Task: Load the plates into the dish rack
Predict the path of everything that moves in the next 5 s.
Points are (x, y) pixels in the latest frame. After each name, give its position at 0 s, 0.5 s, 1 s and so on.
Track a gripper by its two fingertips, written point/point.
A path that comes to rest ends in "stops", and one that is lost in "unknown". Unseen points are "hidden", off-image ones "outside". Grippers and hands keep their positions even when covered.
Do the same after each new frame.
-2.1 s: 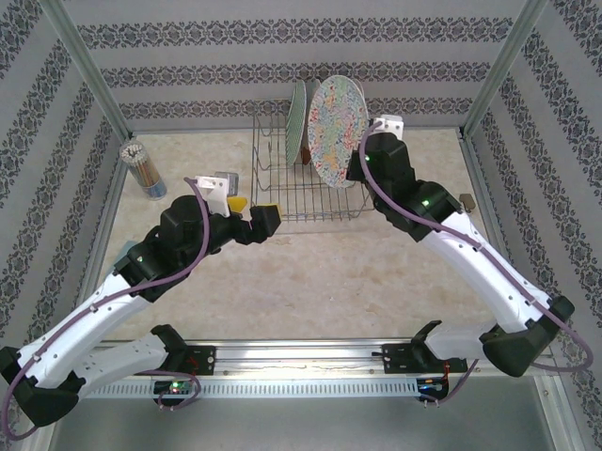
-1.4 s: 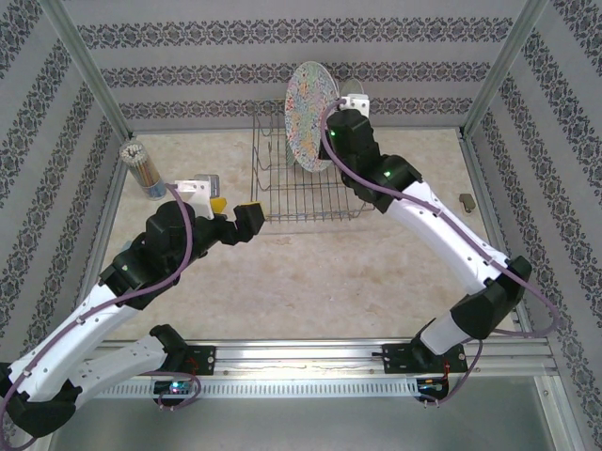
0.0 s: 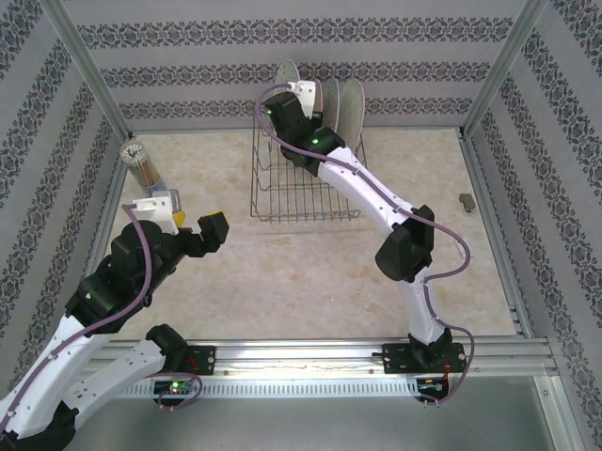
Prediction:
multicoloured speckled plate: (288, 109) (286, 109) (284, 112) (280, 114) (278, 115) (277, 114) (277, 114) (277, 117) (278, 120) stops
robot's left gripper: (186, 214)/(223, 213) (182, 216)/(219, 215) (182, 216)/(219, 215) (180, 216)/(217, 216) (178, 218)/(215, 218) (178, 217)/(216, 219) (177, 219)/(214, 220) (176, 219)/(214, 221) (175, 220)/(213, 221) (170, 224)/(208, 225) (169, 225)/(207, 226)
robot's right gripper: (303, 113)/(303, 113) (299, 114)/(299, 114) (295, 117)/(295, 118) (293, 120)/(293, 120) (290, 122)/(290, 122) (287, 120)/(287, 120) (287, 120)/(288, 120) (285, 124)/(286, 124) (283, 125)/(283, 125) (280, 130)/(280, 130) (268, 132)/(277, 134)

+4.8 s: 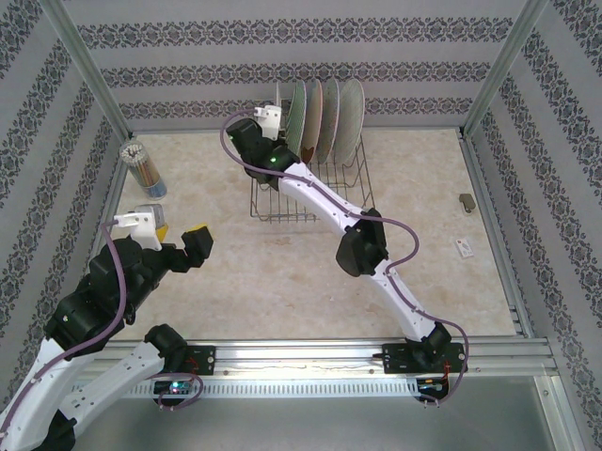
robot's left gripper: (169, 225)/(207, 226) (173, 224)/(210, 225) (192, 212)/(229, 214) (192, 195)/(228, 191) (182, 194)/(216, 186) (179, 209)/(211, 201) (172, 219)/(205, 216) (169, 217)/(203, 214) (174, 213)/(206, 211) stops
robot's right gripper: (271, 131)/(279, 132) (275, 113)/(288, 115) (311, 119)/(351, 126) (396, 158)/(434, 174) (415, 190)/(452, 205) (401, 209)/(439, 211) (401, 212)/(436, 213) (393, 211)/(425, 213) (386, 206)/(417, 205) stops

